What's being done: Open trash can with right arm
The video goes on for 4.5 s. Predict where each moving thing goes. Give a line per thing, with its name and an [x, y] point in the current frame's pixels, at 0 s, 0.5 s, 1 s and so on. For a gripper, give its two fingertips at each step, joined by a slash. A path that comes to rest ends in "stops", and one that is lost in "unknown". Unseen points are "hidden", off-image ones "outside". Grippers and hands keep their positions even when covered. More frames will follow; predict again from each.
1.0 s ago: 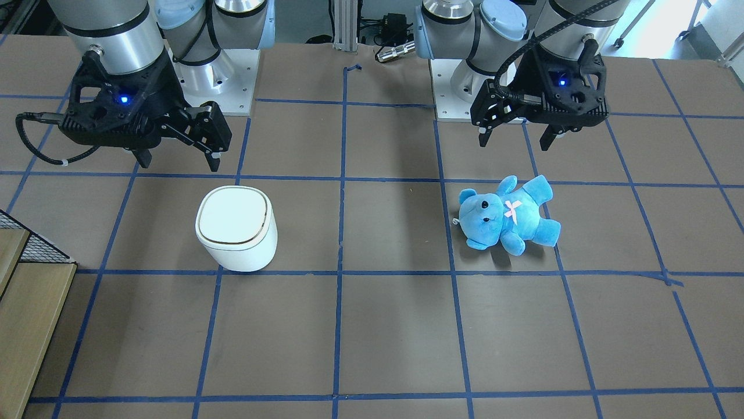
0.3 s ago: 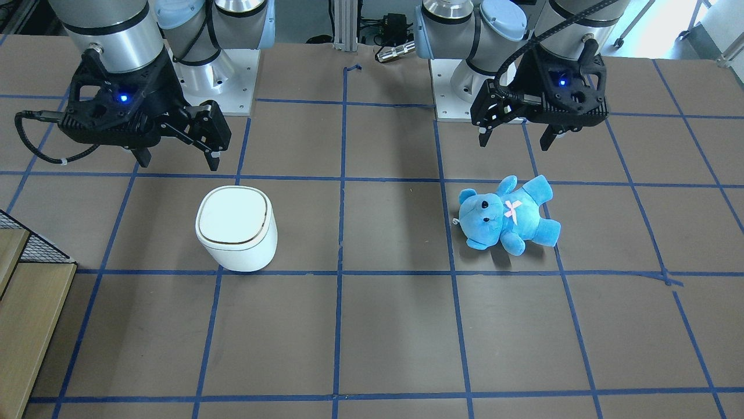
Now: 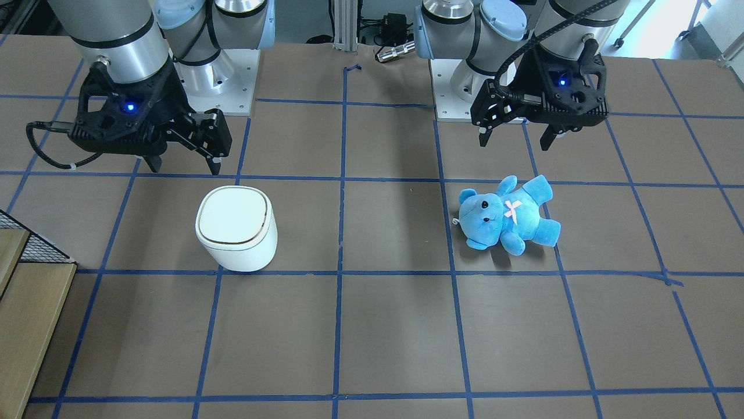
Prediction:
robot's right gripper: [214, 170]/[158, 166] [212, 180]/[193, 178] [211, 193]/[211, 193] [213, 200]/[213, 200] [212, 201]/[212, 201] [214, 205]/[214, 205] [212, 199]/[206, 198] [211, 181]/[155, 177] [203, 167]/[142, 162] [203, 157]/[140, 153]

